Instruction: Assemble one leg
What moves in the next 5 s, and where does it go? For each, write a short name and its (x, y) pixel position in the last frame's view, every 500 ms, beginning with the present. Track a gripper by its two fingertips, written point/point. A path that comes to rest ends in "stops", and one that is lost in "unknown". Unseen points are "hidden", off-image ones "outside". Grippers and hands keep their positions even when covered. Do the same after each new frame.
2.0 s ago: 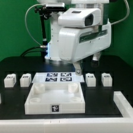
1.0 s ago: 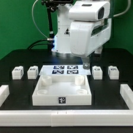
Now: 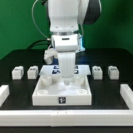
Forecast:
white square tabletop: (63, 90) (63, 91) (63, 93) (69, 94) (84, 96) (98, 99) stops
gripper: (67, 84)/(65, 77) (65, 87)/(64, 80) (65, 84)/(64, 83) (66, 84)/(66, 83) (94, 88)/(94, 87) (96, 90)/(95, 89) (97, 94)/(93, 86) (97, 94)/(93, 86) (101, 75)/(103, 69) (110, 68)/(123, 63) (114, 66)/(132, 63)

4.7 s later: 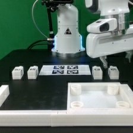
white table leg with tags: (113, 73) (113, 73) (113, 73) (114, 72) (115, 72) (116, 69) (117, 57) (121, 53) (126, 51) (129, 53) (129, 68)
gripper: (109, 68)/(126, 64) (114, 67)/(132, 65) (107, 68)/(125, 67) (109, 72)/(127, 73) (113, 73)/(124, 73) (115, 73)/(122, 73) (115, 58)/(124, 57) (117, 55)/(126, 54) (124, 40)/outside (124, 42)/outside (123, 59)/outside

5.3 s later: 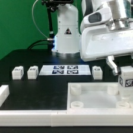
white table leg with tags: (126, 83) (125, 87) (125, 90) (125, 90) (125, 90) (125, 90) (127, 91) (127, 91) (127, 91) (127, 91) (125, 91)
gripper: (121, 74)/(132, 72) (119, 77)/(131, 75) (118, 81)/(130, 79) (114, 81)/outside (111, 82)/outside (118, 77)/outside (118, 79)/outside (118, 79)/outside (116, 80)/outside (116, 88)/outside (120, 88)/outside

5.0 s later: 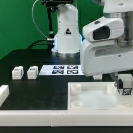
gripper: (120, 88)/outside (116, 88)/(130, 88) (116, 82)/(123, 85) (117, 80)/(131, 86) (113, 82)/outside (110, 87)/outside (120, 86)/(131, 88) (122, 86)/(127, 89) (118, 84)/outside (110, 87)/outside (118, 86)/(132, 86)

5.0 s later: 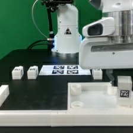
gripper: (118, 86)/(132, 86) (117, 84)/(127, 87) (126, 83)/(131, 87) (110, 83)/outside (114, 86)/outside (120, 85)/outside (125, 85)/(132, 89) (124, 85)/outside (114, 86)/outside (114, 87)/outside (119, 87)/(131, 88)

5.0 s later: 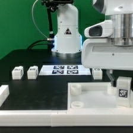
gripper: (119, 87)/(131, 88) (122, 86)/(127, 91) (116, 88)/outside (111, 90)/outside (112, 91)/outside (120, 90)/(131, 93) (123, 89)/(126, 95) (122, 87)/(127, 97) (114, 86)/outside (108, 92)/outside (116, 92)/(129, 94)

